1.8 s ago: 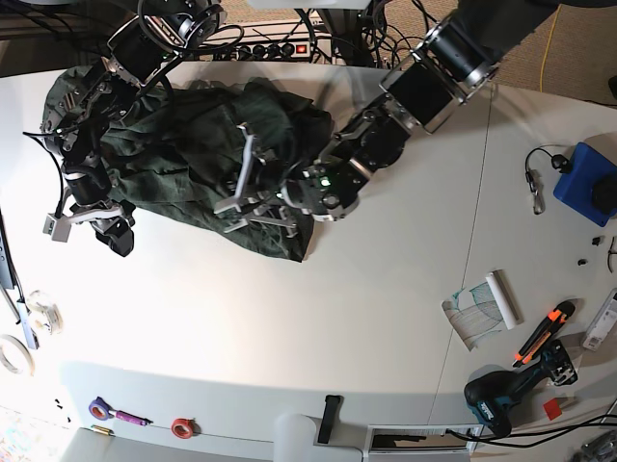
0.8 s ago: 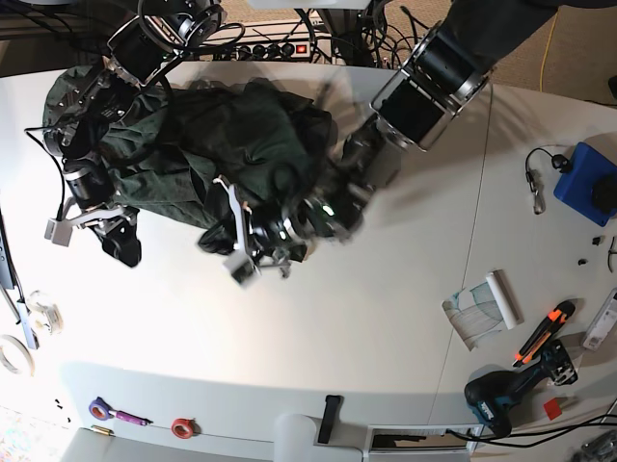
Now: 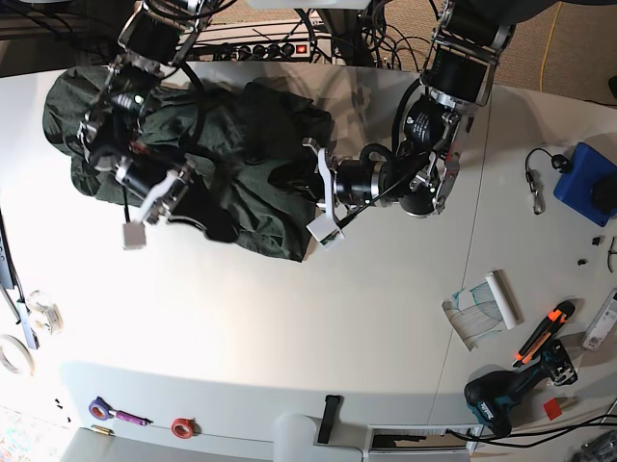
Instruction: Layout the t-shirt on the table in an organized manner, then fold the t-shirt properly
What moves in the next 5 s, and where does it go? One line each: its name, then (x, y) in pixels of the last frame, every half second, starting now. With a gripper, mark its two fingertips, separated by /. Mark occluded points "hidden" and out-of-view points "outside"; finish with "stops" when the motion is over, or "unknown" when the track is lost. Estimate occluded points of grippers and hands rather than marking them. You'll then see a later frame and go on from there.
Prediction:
robot's left gripper: (275, 189)/(274, 188) (294, 202)/(293, 201) (294, 202)/(293, 201) (295, 201)/(294, 201) (295, 203)/(294, 202) (296, 203)/(295, 202) (300, 205)/(299, 205) (304, 209)/(304, 208) stops
robot's right gripper: (239, 231)/(238, 231) (248, 193)/(248, 193) (228, 188)/(228, 189) (208, 254)/(207, 254) (270, 187)/(270, 187) (294, 126)/(294, 127) (270, 104)/(269, 105) (198, 121)/(197, 121) (283, 141)/(283, 141) (279, 115)/(279, 115) (259, 109)/(259, 109)

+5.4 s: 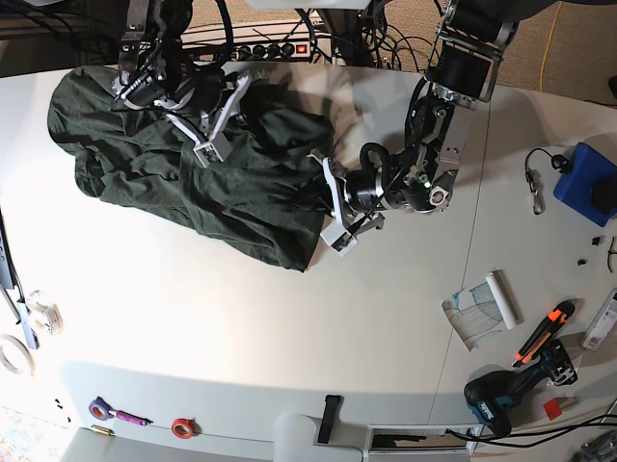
robot's right gripper: (255, 105)/(254, 105) (210, 125)/(209, 125) (253, 132)/(252, 132) (228, 119)/(228, 120) (243, 121)/(229, 126) (190, 167)/(170, 172) (21, 150)/outside (45, 165)/(41, 156) (81, 160)/(75, 153) (102, 163)/(96, 155) (105, 166)/(100, 158)

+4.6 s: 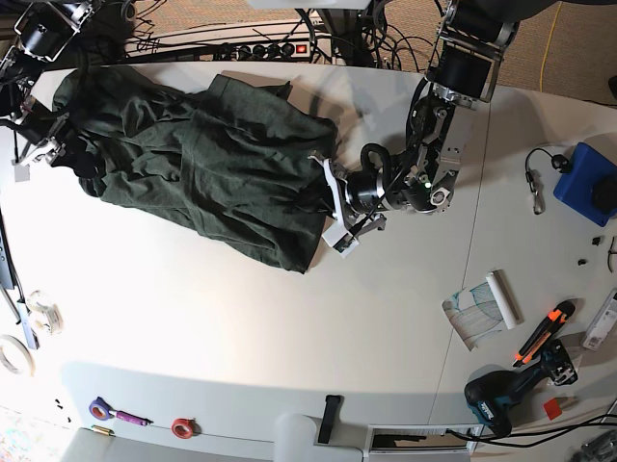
dark green t-shirt: (202, 162) (202, 162) (203, 162) (208, 163) (232, 167) (246, 170) (250, 170) stops
robot's right gripper: (103, 164)/(97, 157) (105, 166)/(100, 158) (116, 165)/(111, 158) (146, 158)/(145, 157) (169, 181)/(168, 181) (216, 201)/(215, 202) (253, 205)/(251, 206) (291, 218)/(289, 219) (316, 218)/(295, 226) (304, 255)/(279, 271) (289, 244)/(263, 258)

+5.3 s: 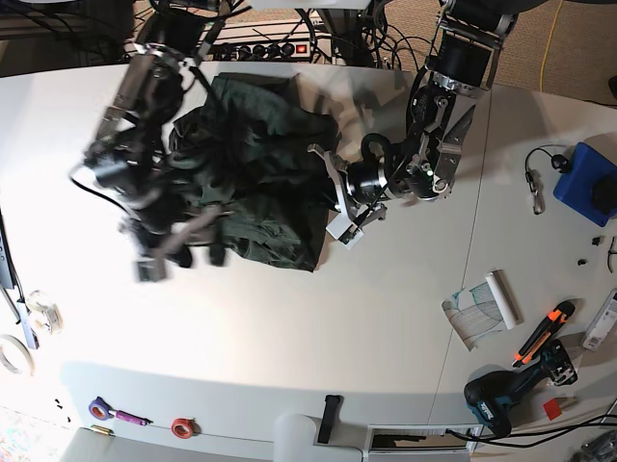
dark green t-shirt: (255, 169) (253, 170) (253, 170) (255, 169) (258, 169) (263, 169) (267, 168) (271, 167) (275, 167) stops
robot's left gripper: (306, 201)/(305, 200) (306, 201)/(305, 200) (304, 201)/(304, 200) (304, 201)/(303, 200) (304, 201)/(304, 200) (304, 200)/(303, 200) (306, 193)/(305, 192) (308, 204)/(308, 203) (311, 208)/(311, 207) (318, 219)/(318, 218) (334, 228)/(333, 227)
robot's right gripper: (229, 251)/(202, 254) (156, 165)/(138, 160) (166, 175)/(155, 166) (191, 198)/(181, 190) (198, 208)/(197, 208) (301, 177)/(300, 179) (342, 147)/(341, 149) (344, 151)/(342, 153) (350, 153)/(349, 155) (348, 157)/(347, 159) (362, 156)/(360, 158)

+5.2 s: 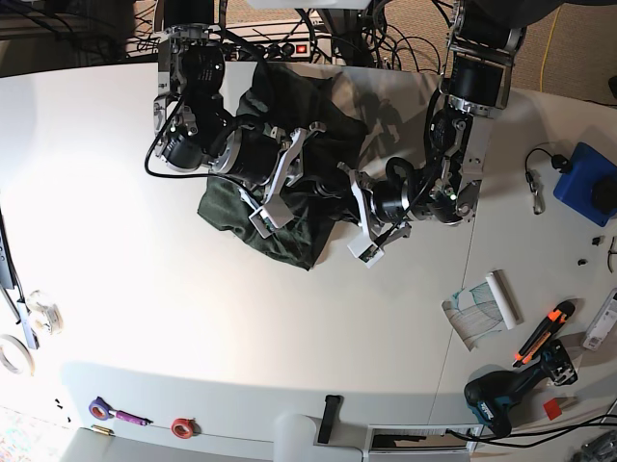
dark green t-shirt: (280, 167) (282, 167) (284, 167) (287, 164) (292, 161) (293, 160) stops
robot's left gripper: (335, 229)/(334, 229) (342, 228)/(342, 227) (367, 267)/(366, 266) (361, 266)/(360, 266) (361, 267)/(360, 266) (357, 265)/(356, 265) (344, 266)/(334, 259) (317, 232)/(314, 227) (308, 214)/(307, 214) (298, 164)/(298, 163) (293, 129)/(293, 129)
robot's right gripper: (361, 158)/(359, 160) (370, 155)/(368, 157) (336, 135)/(335, 137) (349, 135)/(347, 137) (376, 115)/(373, 121) (388, 176)/(373, 197) (331, 215)/(331, 215) (216, 197)/(216, 197) (245, 187)/(244, 187) (237, 189)/(236, 190) (256, 184)/(255, 184)

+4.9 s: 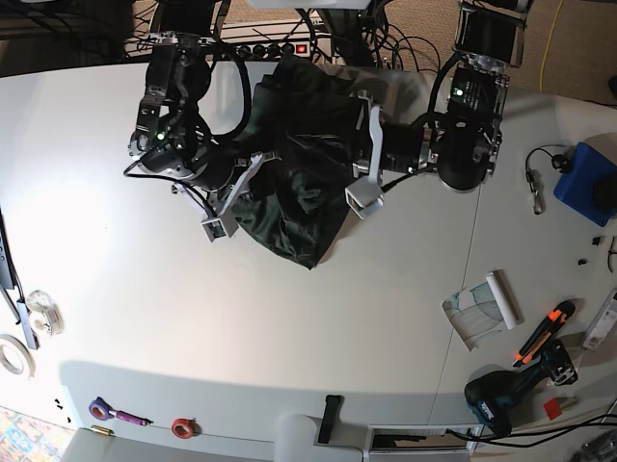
dark green t-shirt: (296, 157) (297, 159) (301, 159) (303, 159) (298, 160) (298, 160) (301, 161) (306, 163) (309, 165) (307, 168) (306, 169)
robot's left gripper: (294, 140)/(294, 139) (281, 129)/(281, 128) (334, 187)/(334, 187) (343, 211)/(342, 211) (285, 145)/(285, 144) (279, 173)/(278, 172) (339, 230)/(338, 230) (337, 258)/(336, 258) (343, 272)/(343, 271) (363, 260)/(363, 260) (363, 232)/(363, 232)
robot's right gripper: (261, 186)/(260, 186) (255, 180)/(254, 180) (254, 179)/(254, 179) (254, 179)/(254, 179) (254, 179)/(254, 179) (254, 179)/(254, 179) (254, 179)/(254, 179) (254, 179)/(254, 179) (250, 220)/(250, 220) (309, 157)/(302, 162) (295, 162)/(294, 163)

